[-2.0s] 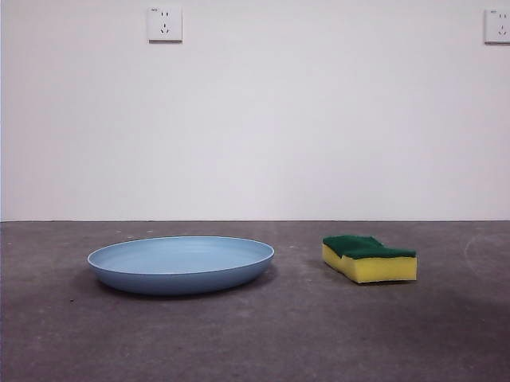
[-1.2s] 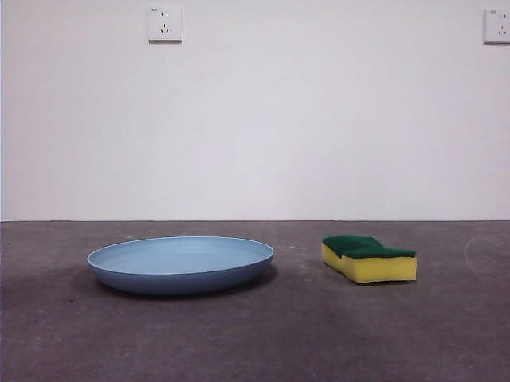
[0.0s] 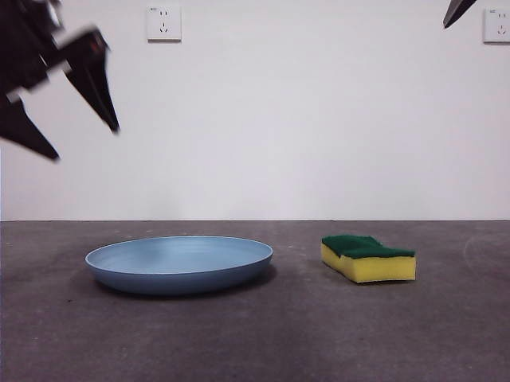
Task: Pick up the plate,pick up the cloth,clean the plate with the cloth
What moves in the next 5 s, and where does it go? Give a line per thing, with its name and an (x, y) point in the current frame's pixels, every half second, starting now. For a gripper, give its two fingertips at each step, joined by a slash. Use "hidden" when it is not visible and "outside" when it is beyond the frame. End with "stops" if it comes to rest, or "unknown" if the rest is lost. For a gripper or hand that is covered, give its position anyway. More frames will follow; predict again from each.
blue plate: (180, 265) (180, 265) (173, 241) (161, 182) (150, 132) (148, 113) (188, 121) (244, 134) (230, 138) stops
yellow and green sponge: (369, 259) (369, 259) (369, 259) (369, 259) (370, 259) (368, 240) (332, 156) (284, 92) (296, 130) (246, 122) (289, 150)
left gripper: (57, 158)/(116, 131) (78, 267)/(138, 252) (96, 235)/(107, 234) (92, 160)/(101, 159) (79, 110)/(87, 110) (75, 91)/(83, 91) (112, 105)/(120, 105) (161, 122)/(170, 122) (149, 113)/(158, 113) (148, 109)/(156, 109) (154, 105)/(163, 105)
right gripper: (444, 27)/(447, 27) (445, 28)/(448, 27) (437, 35)/(468, 46) (406, 93)/(482, 116) (360, 219)/(433, 223) (344, 248)/(393, 240) (323, 161)/(337, 153) (274, 95)/(289, 89) (289, 133)/(302, 127) (241, 123)/(254, 118) (281, 159)/(295, 149)

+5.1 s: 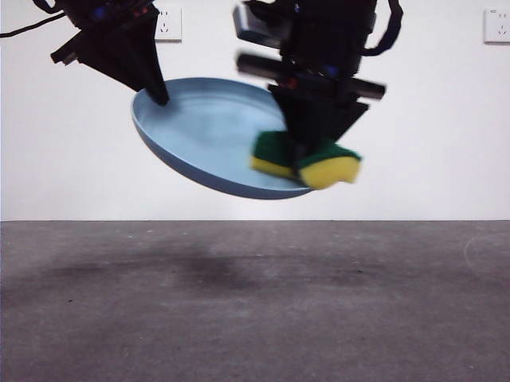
blue plate: (227, 138) (225, 139) (180, 247) (169, 263) stops
yellow and green sponge: (306, 159) (224, 108) (289, 24) (334, 64) (345, 231) (361, 251) (359, 259) stops
left gripper: (155, 104)/(164, 104) (148, 112)/(157, 112) (116, 221)/(126, 220) (97, 228)/(144, 227) (139, 61)/(202, 53) (121, 97)/(189, 93) (129, 90)/(185, 87) (125, 75)/(148, 74) (71, 39)/(75, 34) (64, 59)/(68, 54) outside
right gripper: (296, 171)/(311, 160) (219, 109)/(233, 104) (275, 28)/(292, 21) (324, 71)/(339, 60) (338, 234)/(352, 226) (344, 254)/(379, 247) (332, 215)/(394, 217) (365, 101)/(394, 109) (439, 56)/(444, 61) (447, 32)/(452, 38) (446, 31)/(451, 38)

